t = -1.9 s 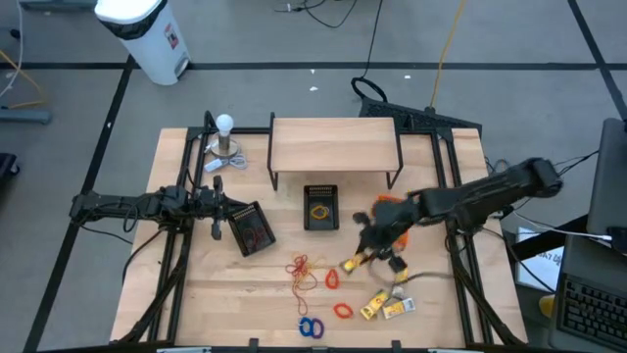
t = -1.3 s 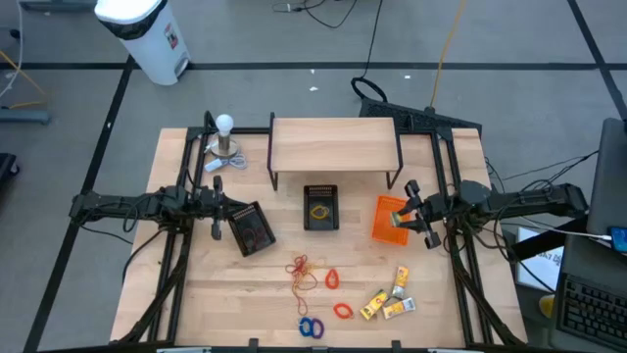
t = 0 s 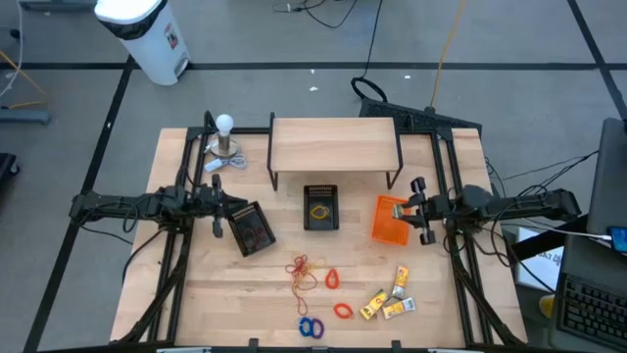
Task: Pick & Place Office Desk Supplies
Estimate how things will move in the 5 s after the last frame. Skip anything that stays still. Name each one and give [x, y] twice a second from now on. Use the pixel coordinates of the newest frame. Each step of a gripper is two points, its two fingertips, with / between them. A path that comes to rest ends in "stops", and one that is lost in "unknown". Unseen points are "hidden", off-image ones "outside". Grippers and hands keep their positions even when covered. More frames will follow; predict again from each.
yellow tube: [399, 211] [394, 209] [393, 210] [392, 211] [391, 212] [391, 215] [390, 218] stops
robot's right gripper: [392, 217]/[391, 211] [389, 215]/[388, 210] [392, 202]/[392, 196] [399, 205]/[399, 199] [396, 216]/[398, 212] [394, 219]/[396, 215] [393, 224]/[396, 216] [381, 200]/[382, 190] [402, 181]/[402, 178] [396, 193]/[396, 193] [392, 197]/[392, 197]

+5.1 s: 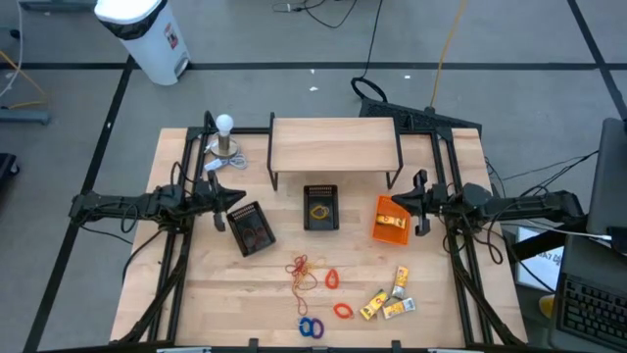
thin red rubber band: [299, 265] [299, 265] [299, 265] [299, 265] hidden hidden hidden hidden [286, 252] [262, 238] [242, 227]
robot's left gripper: [246, 193]/[246, 194] [245, 186]/[245, 186] [273, 210]/[273, 210] [298, 249]/[301, 260] [302, 248]/[307, 262] [298, 250]/[304, 263] [302, 256]/[304, 264] [309, 261]/[309, 261] [290, 249]/[290, 250] [253, 230]/[253, 230] [238, 218]/[238, 219]

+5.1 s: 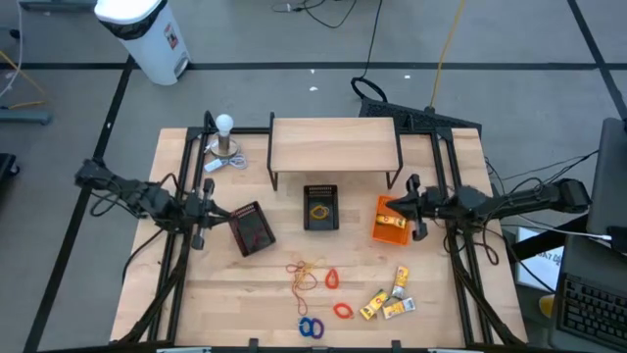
thin red rubber band: [238, 225] [238, 226] [241, 228] [244, 230] [248, 231] [253, 235] [257, 235] hidden hidden hidden [253, 233]
robot's left gripper: [238, 217]/[238, 217] [238, 219]/[238, 219] [235, 217]/[235, 217] [236, 206]/[236, 206] [248, 223]/[248, 223] [252, 230]/[252, 230] [258, 234]/[258, 234] [261, 231]/[262, 238] [262, 226]/[264, 242] [259, 225]/[258, 243] [248, 215]/[246, 230]

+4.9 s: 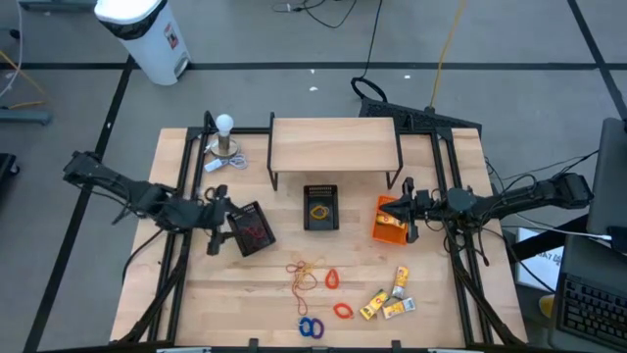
robot's left gripper: [250, 214]/[248, 233] [239, 221]/[239, 222] [241, 223]/[241, 223] [244, 223]/[244, 223] [244, 226]/[244, 226] [246, 223]/[246, 223] [249, 222]/[249, 223] [249, 208]/[249, 209] [249, 204]/[249, 206] stops
robot's right gripper: [380, 207]/[380, 207] [380, 206]/[380, 206] [380, 205]/[380, 205] [379, 203]/[379, 203] [379, 202]/[379, 202] [374, 200]/[374, 199] [356, 223]/[356, 222] [338, 260]/[339, 257] [330, 275]/[331, 271] [329, 281]/[332, 271] [330, 276]/[337, 265]

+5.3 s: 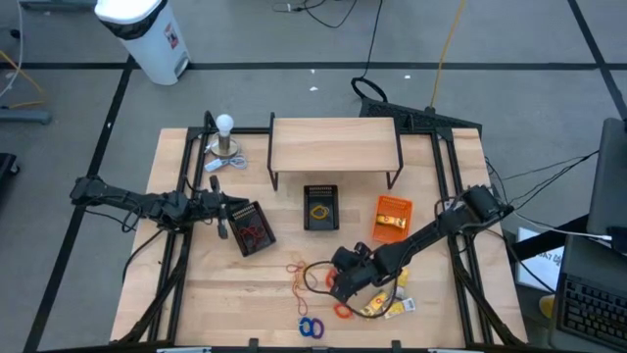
red-orange hair tie: [332, 278] [332, 278] [335, 291] [374, 249] [397, 226] [400, 222] [387, 215] [364, 210] [331, 211] [319, 213] [320, 212]
robot's left gripper: [248, 200]/[249, 202] [248, 200]/[249, 202] [248, 200]/[248, 201] [247, 197]/[247, 198] [245, 194]/[245, 196] [244, 191]/[245, 193] [244, 188]/[244, 190] stops
robot's right gripper: [331, 279]/[338, 268] [333, 276]/[337, 269] [331, 286]/[331, 284] [373, 241]/[373, 240] [398, 215]/[398, 214] [400, 214]/[400, 214] [396, 207]/[396, 207] [348, 203]/[348, 202] [318, 202]/[318, 202] [317, 207]/[317, 206] [315, 205]/[317, 194]

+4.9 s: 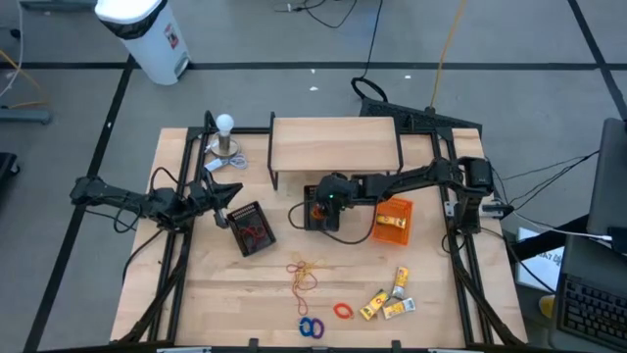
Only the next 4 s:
robot's left gripper: [242, 184]/[242, 186] [243, 185]/[243, 187] [244, 205]/[244, 205] [240, 202]/[240, 202] [244, 210]/[244, 210] [245, 210]/[245, 210] [246, 208]/[246, 209] stops
robot's right gripper: [316, 207]/[318, 198] [335, 187]/[336, 174] [397, 182]/[397, 182] [402, 193]/[402, 193] [402, 197]/[402, 197] [396, 202]/[396, 202] [395, 203]/[395, 203] [393, 201]/[393, 200] [386, 212]/[386, 211]

